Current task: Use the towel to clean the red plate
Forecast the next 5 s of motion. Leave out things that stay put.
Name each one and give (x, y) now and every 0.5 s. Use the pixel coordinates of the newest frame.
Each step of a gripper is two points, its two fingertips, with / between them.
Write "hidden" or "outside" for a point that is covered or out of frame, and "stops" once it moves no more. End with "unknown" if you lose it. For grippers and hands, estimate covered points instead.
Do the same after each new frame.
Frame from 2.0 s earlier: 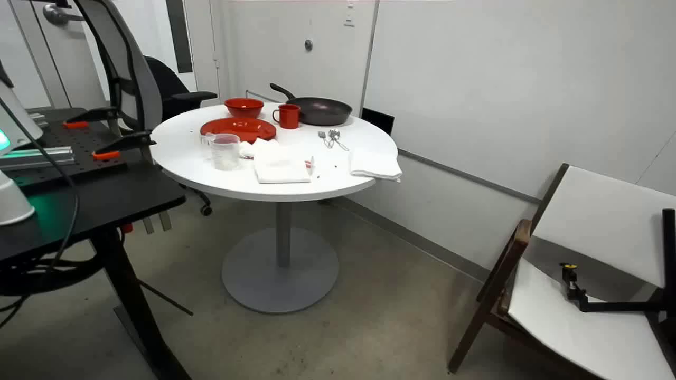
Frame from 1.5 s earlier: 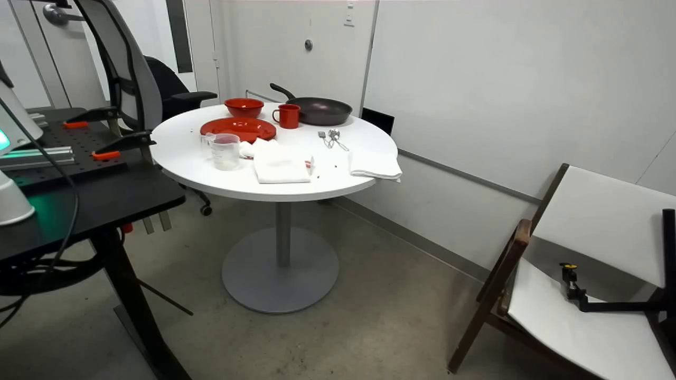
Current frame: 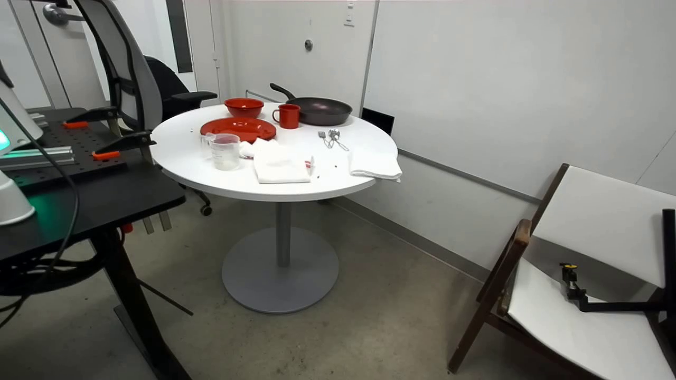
gripper: outside outside outside (214, 1)/outside (241, 42)/(241, 40) (250, 69)/(256, 68) (248, 91)/(257, 90) (245, 107)/(254, 105) stops

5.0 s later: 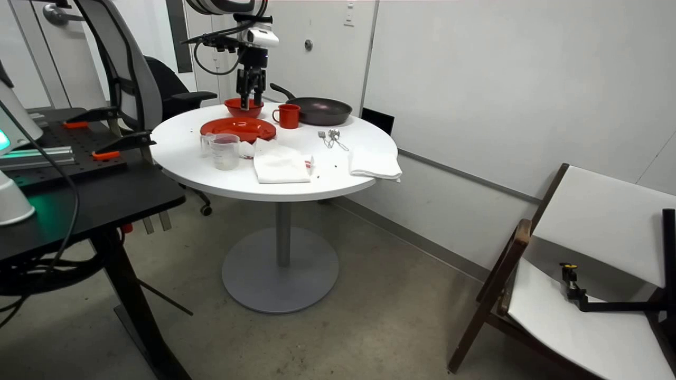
white towel with red stripes: (279, 161) (279, 161) (279, 161) (279, 161) (279, 161) (279, 161) (282, 161) (285, 158) (287, 154) (290, 149) (292, 141)
gripper: (246, 110)/(257, 106) (243, 113)/(256, 109) (246, 129)/(261, 121) (256, 144)/(271, 134) (259, 153)/(272, 143) (262, 159)/(273, 149) (270, 156)/(274, 152) (272, 155)/(274, 153) (272, 148)/(274, 146) (277, 141)/(278, 139) (281, 130)/(282, 128)

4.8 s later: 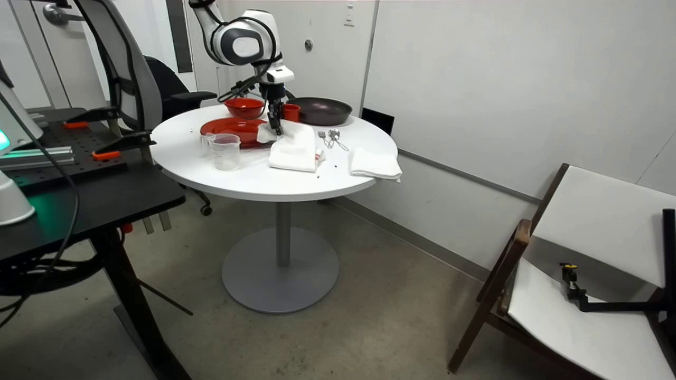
white towel with red stripes: (292, 146) (291, 135) (276, 127) (254, 128) (243, 133) (242, 138) (245, 138) (249, 137) (259, 138) (270, 139) (269, 139)
gripper: (280, 136)/(281, 134) (276, 120)/(276, 118) (256, 110)/(256, 108) (230, 113)/(229, 110) (214, 122)/(213, 120) (214, 133)/(213, 131) (220, 139)/(219, 137) (229, 139)/(228, 138) (244, 135)/(244, 134) (262, 138)/(262, 138) (256, 140)/(256, 140)

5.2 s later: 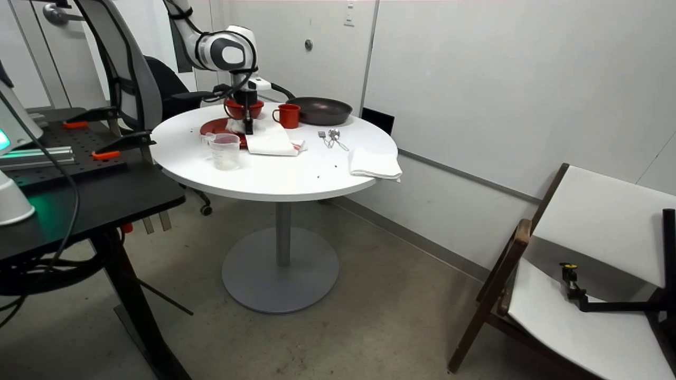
white towel with red stripes: (267, 138) (251, 136) (250, 135) (251, 134) (256, 133) (262, 134) (265, 137) (263, 139) (253, 140) (245, 138) (243, 136)
gripper: (249, 139)/(249, 139) (223, 136)/(223, 136) (223, 135)/(223, 135) (226, 134)/(225, 134) (237, 132)/(237, 132) (254, 132)/(254, 132) (263, 138)/(263, 137) (253, 141)/(253, 141) (232, 143)/(232, 143) (215, 136)/(215, 136) (215, 131)/(215, 131)

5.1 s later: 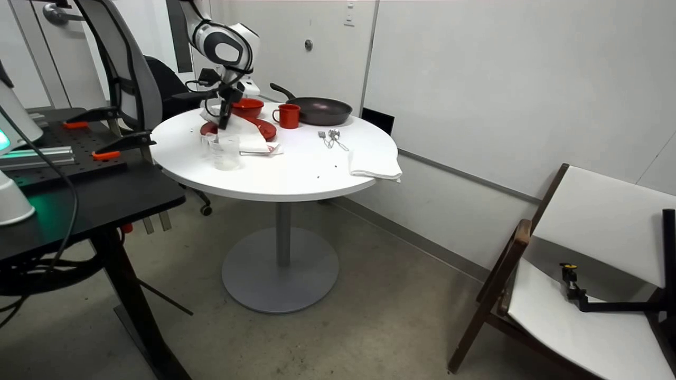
white towel with red stripes: (243, 135) (247, 133) (251, 133) (257, 133) (255, 135) (253, 138) (250, 140) (256, 139) (263, 137) (275, 136) (290, 137)
gripper: (220, 131)/(220, 131) (232, 132)/(232, 131) (240, 129)/(240, 129) (250, 128)/(250, 128) (255, 137)/(255, 137) (248, 139)/(248, 139) (228, 141)/(228, 141) (227, 139)/(227, 139) (243, 135)/(243, 135) (273, 130)/(273, 130) (290, 130)/(290, 130)

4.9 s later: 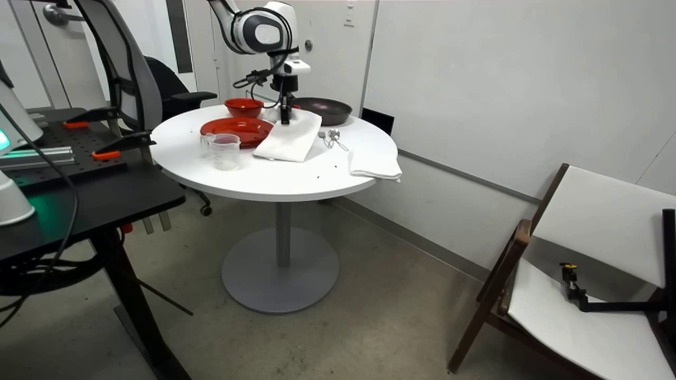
white towel with red stripes: (289, 136) (294, 141) (292, 148) stops
gripper: (289, 130)/(289, 130) (294, 137)/(295, 137) (292, 153)/(292, 152) (294, 159)/(294, 158) (295, 157)/(298, 151) (295, 143)/(296, 136) (294, 120)/(289, 115) (281, 99)/(269, 95) (249, 93)/(234, 87) (225, 103)/(211, 94) (225, 103)/(211, 94)

